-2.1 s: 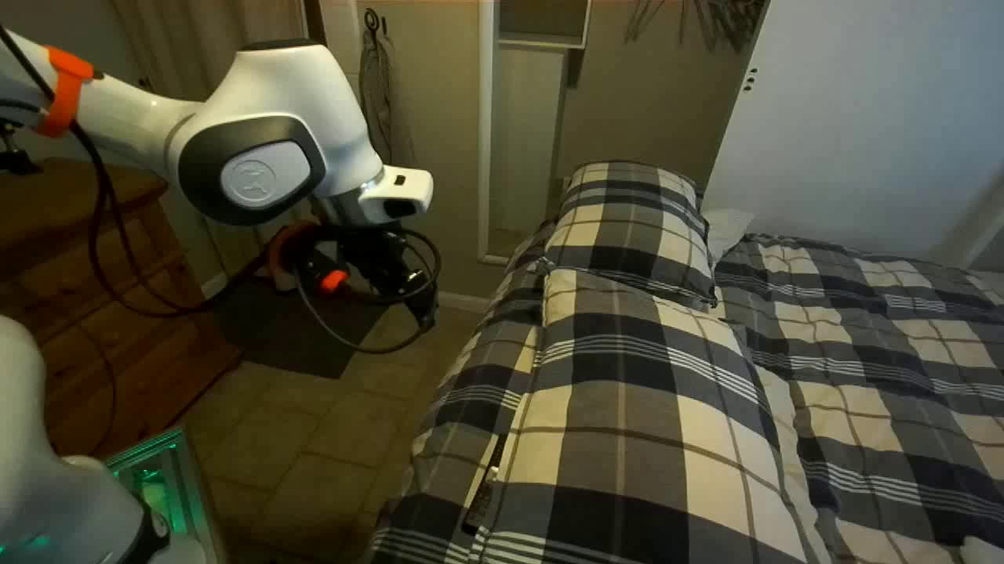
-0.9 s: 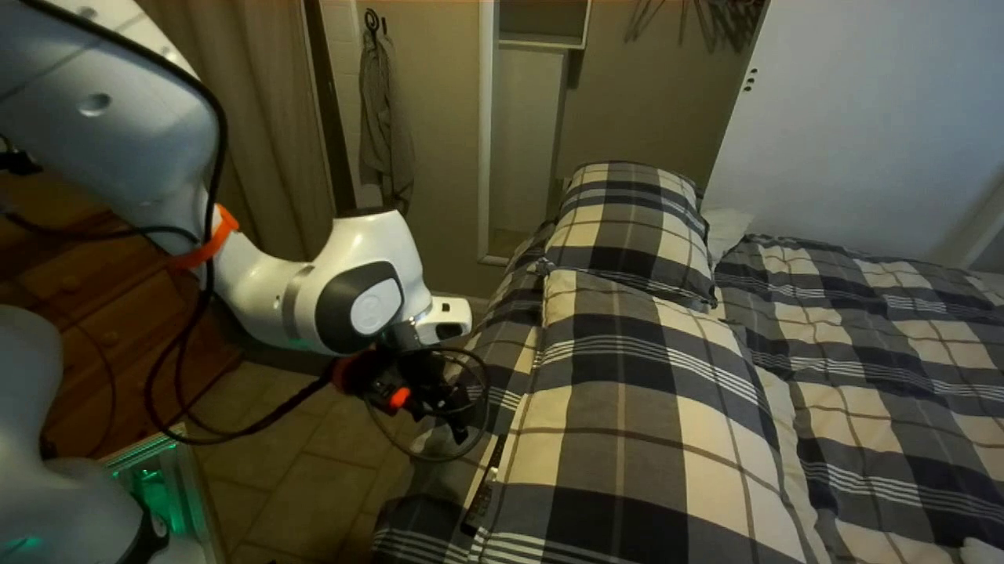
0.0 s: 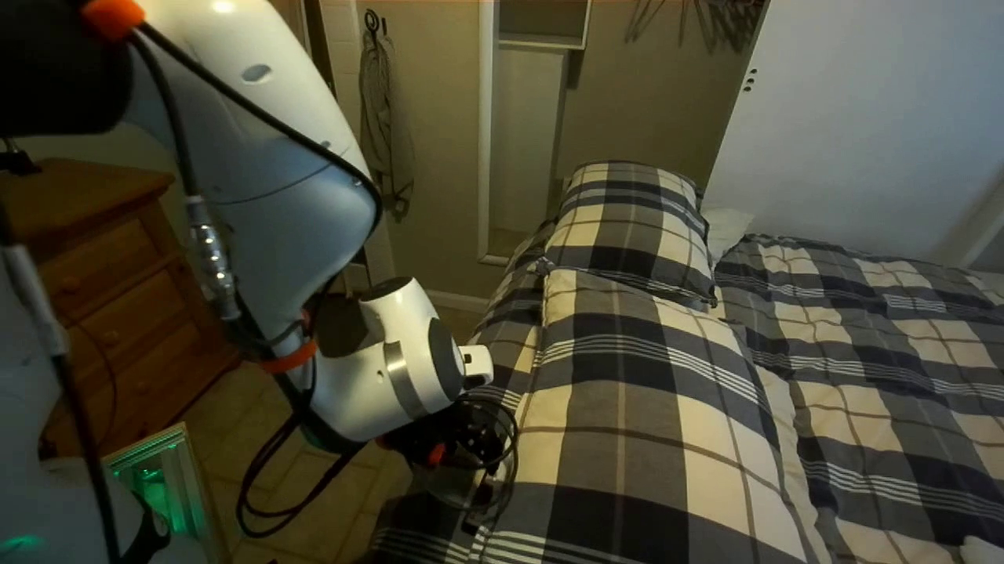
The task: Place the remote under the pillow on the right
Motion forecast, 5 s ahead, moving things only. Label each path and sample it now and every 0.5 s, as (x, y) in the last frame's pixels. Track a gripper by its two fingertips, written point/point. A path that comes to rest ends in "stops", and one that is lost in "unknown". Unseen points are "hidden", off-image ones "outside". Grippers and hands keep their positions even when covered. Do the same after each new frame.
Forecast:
gripper: (493, 469)/(454, 451) (515, 471)/(478, 454) (516, 468)/(487, 456) (506, 458)/(496, 453) (508, 443)/(505, 441) (527, 424)/(517, 420) (530, 433)/(505, 418) (519, 431)/(490, 408) (505, 441)/(477, 415) stops

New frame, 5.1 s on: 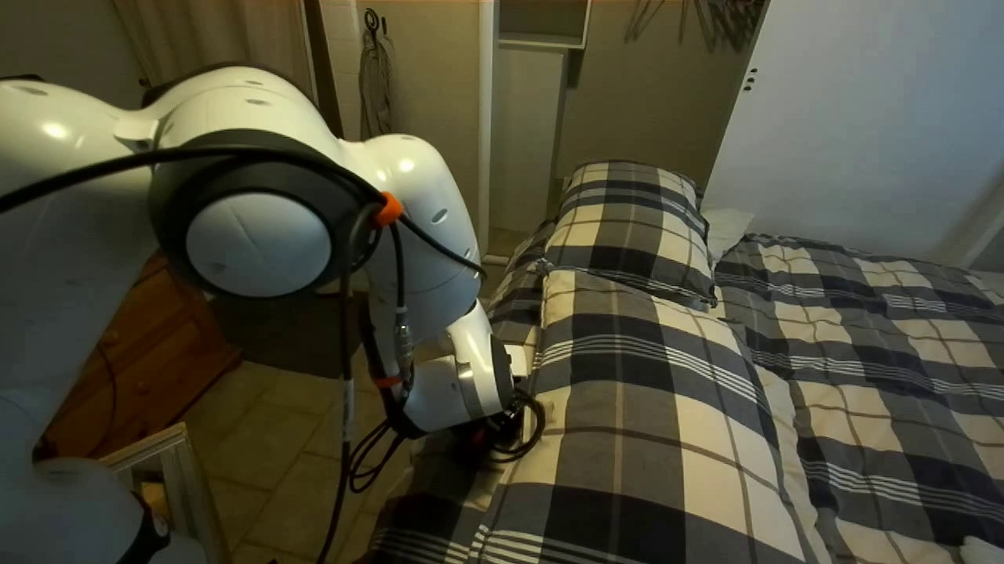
gripper: (507, 434)/(484, 417) (506, 431)/(489, 421) (523, 423)/(490, 407) (520, 422)/(492, 407) (518, 418)/(495, 406) (526, 413)/(494, 397) (520, 415)/(501, 405) (513, 417)/(493, 409) (487, 418)/(465, 416) (487, 423)/(463, 428) (493, 420)/(470, 429)

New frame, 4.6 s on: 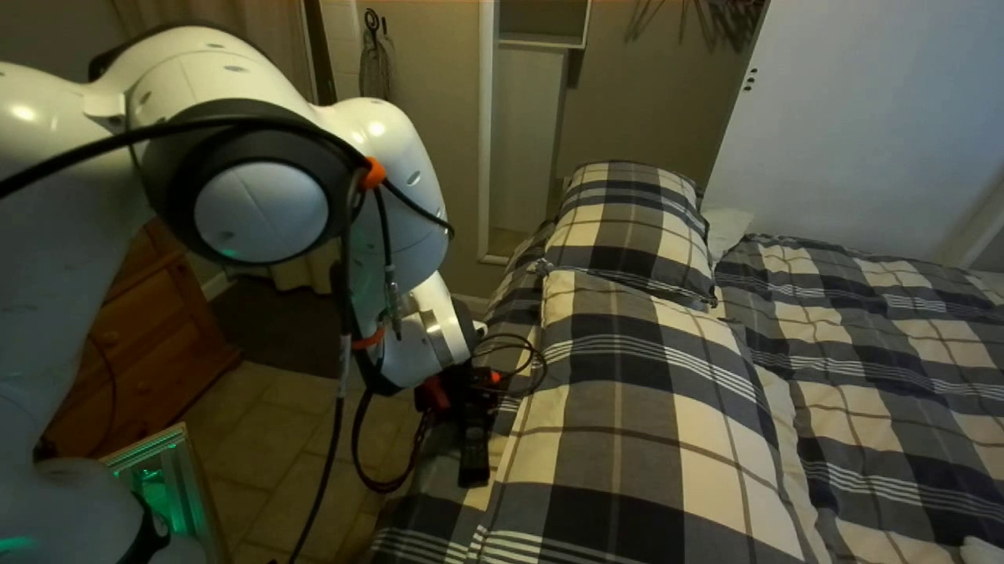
black remote control: (474, 448) (479, 444) (484, 437) (491, 412) hidden hidden hidden hidden hidden hidden hidden
gripper: (488, 421)/(465, 429) (492, 419)/(470, 429) (494, 412)/(473, 424) (496, 381)/(481, 400) (503, 374)/(493, 395) (504, 389)/(495, 412) (511, 400)/(504, 424) (523, 379)/(516, 403) (538, 378)/(529, 401) (566, 381)/(554, 403) (582, 374)/(569, 395)

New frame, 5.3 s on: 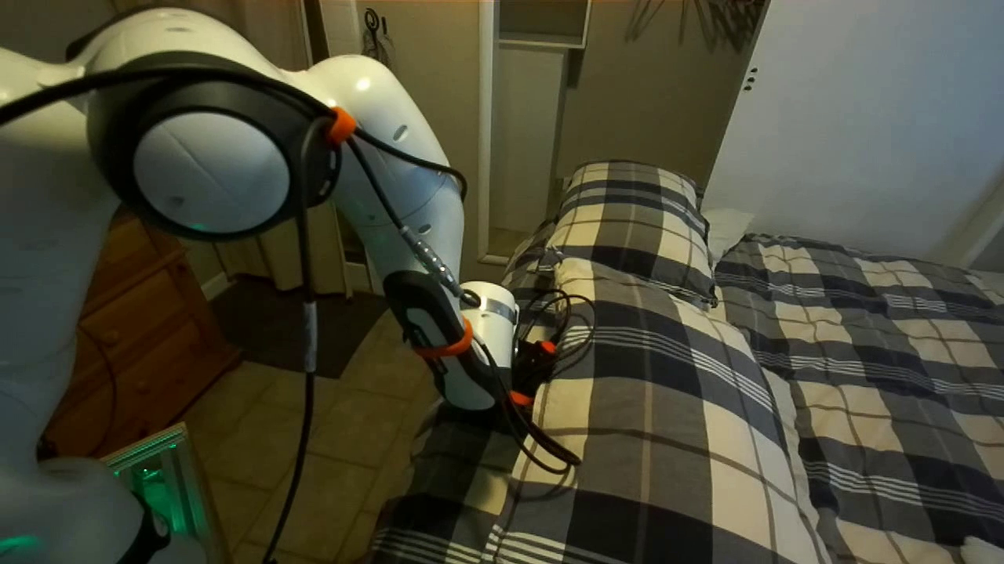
gripper: (587, 372)/(572, 395) (596, 363)/(572, 399) (597, 361)/(576, 398) (595, 360)/(571, 396) (590, 365)/(563, 397) (581, 375)/(549, 401) (568, 389)/(540, 407) (551, 398)/(522, 413) (536, 415)/(525, 420) (530, 420)/(529, 421) (535, 432)/(535, 432)

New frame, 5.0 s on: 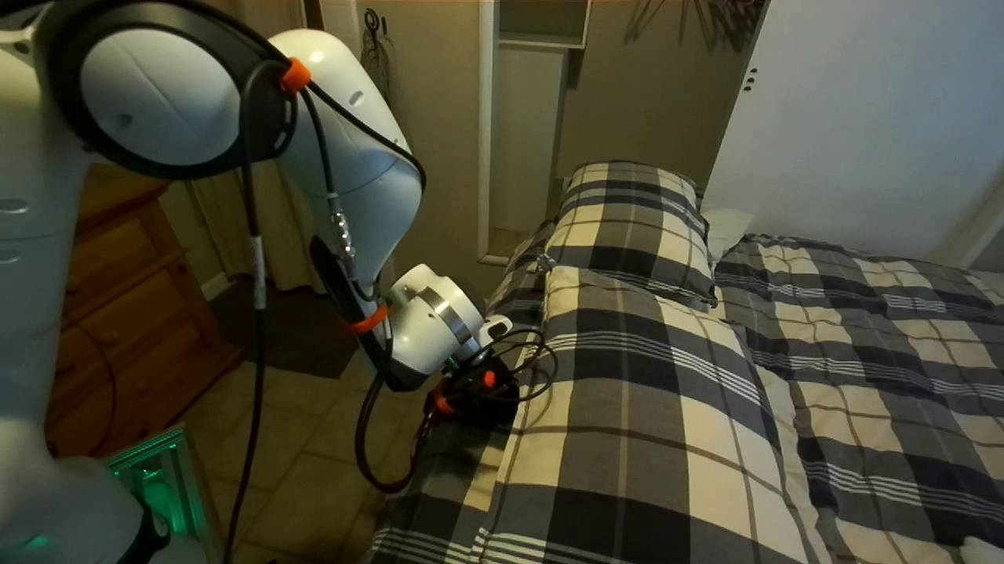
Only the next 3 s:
gripper: (535, 432)/(535, 432) (543, 432)/(543, 433) (546, 431)/(545, 432) (526, 410)/(505, 414) (511, 381)/(475, 385) (514, 336)/(480, 347) (527, 299)/(495, 318)

